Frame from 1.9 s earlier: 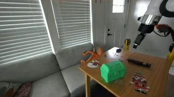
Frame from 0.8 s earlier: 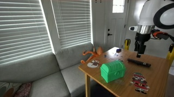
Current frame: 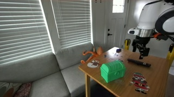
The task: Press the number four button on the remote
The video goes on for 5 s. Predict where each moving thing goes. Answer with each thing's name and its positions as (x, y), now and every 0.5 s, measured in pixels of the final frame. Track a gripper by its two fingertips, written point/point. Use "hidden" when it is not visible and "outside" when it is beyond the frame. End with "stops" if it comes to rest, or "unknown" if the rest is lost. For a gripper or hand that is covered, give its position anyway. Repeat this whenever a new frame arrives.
gripper: (134, 52)/(140, 59) (132, 54)/(142, 60) (134, 56)/(145, 62) (134, 57)/(145, 62) (136, 59)/(142, 62) (140, 62)/(140, 62) (140, 62)/(140, 62) (140, 62)/(140, 62) (139, 62)/(139, 62) (138, 62)/(138, 62) (137, 62)/(137, 62)

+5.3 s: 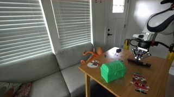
gripper: (137, 62)/(137, 62) (137, 62)/(137, 62) (137, 62)/(137, 62) (136, 62)/(137, 63) (136, 63)/(137, 63) (136, 63)/(137, 63) (136, 63)/(137, 63) (136, 63)/(136, 63) (133, 60)/(139, 63) (131, 56)/(142, 61) (134, 54)/(145, 59)

